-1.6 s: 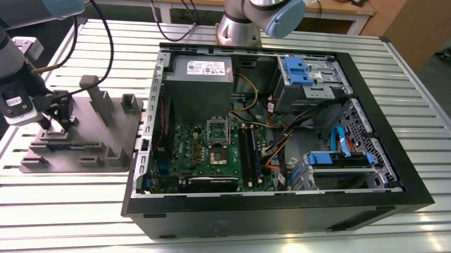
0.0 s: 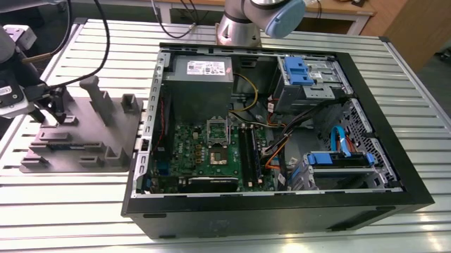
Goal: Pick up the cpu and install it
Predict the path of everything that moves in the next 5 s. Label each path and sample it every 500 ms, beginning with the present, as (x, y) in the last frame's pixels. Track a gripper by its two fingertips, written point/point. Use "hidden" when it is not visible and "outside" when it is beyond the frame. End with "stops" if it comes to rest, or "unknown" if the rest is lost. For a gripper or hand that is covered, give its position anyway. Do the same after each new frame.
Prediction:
cpu with white grip tab: (49, 122) (46, 118) (44, 115) (41, 112) (38, 108) (35, 106) (33, 104) (33, 104) (32, 103) (31, 102) (30, 101)
gripper: (65, 119)/(48, 119) (63, 116)/(45, 116) (61, 113)/(43, 113) (58, 109)/(39, 109) (55, 105)/(36, 105) (52, 102)/(33, 102) (51, 101)/(32, 101) (51, 101)/(32, 101) (51, 100)/(31, 100) (50, 99)/(30, 99) (49, 97)/(29, 97)

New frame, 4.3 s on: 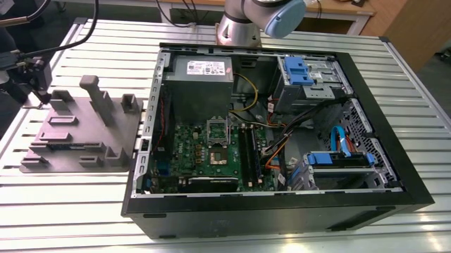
cpu with white grip tab: (32, 103) (30, 101) (29, 100) (27, 98) (26, 97) (24, 95) (23, 93) (21, 91) (19, 89) (17, 86) (14, 83)
gripper: (50, 100)/(31, 99) (49, 98)/(29, 98) (48, 96)/(28, 96) (46, 95)/(26, 94) (45, 93)/(25, 93) (44, 92)/(24, 91) (43, 90)/(22, 89) (41, 88)/(21, 88) (39, 85)/(18, 85) (37, 83)/(16, 83) (35, 80)/(13, 79)

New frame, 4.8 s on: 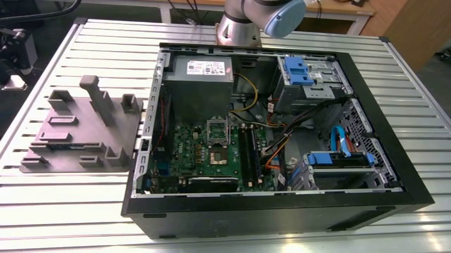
cpu with white grip tab: (15, 84) (13, 81) (12, 80) (11, 79) (11, 79) (11, 79) (10, 78) (10, 77) (9, 76) stops
gripper: (36, 81)/(14, 80) (34, 78)/(12, 78) (33, 77)/(11, 76) (32, 76)/(10, 76) (32, 76)/(10, 76) (32, 76)/(10, 75) (31, 75)/(9, 75) (31, 75)/(9, 74) (30, 74)/(8, 73) stops

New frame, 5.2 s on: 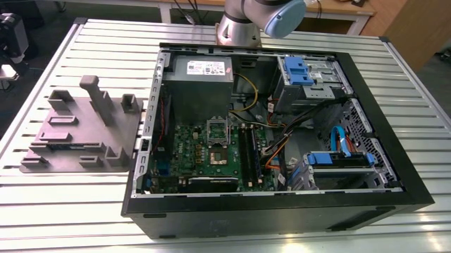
cpu with white grip tab: (7, 73) (7, 73) (7, 73) (7, 73) (7, 73) (6, 72) (5, 70) (3, 67) (2, 65) stops
gripper: (28, 71)/(5, 70) (28, 71)/(5, 70) (28, 71)/(5, 70) (28, 71)/(6, 70) (28, 71)/(6, 70) (28, 70)/(5, 69) (26, 68)/(4, 68) (24, 66)/(1, 65) (22, 62)/outside stops

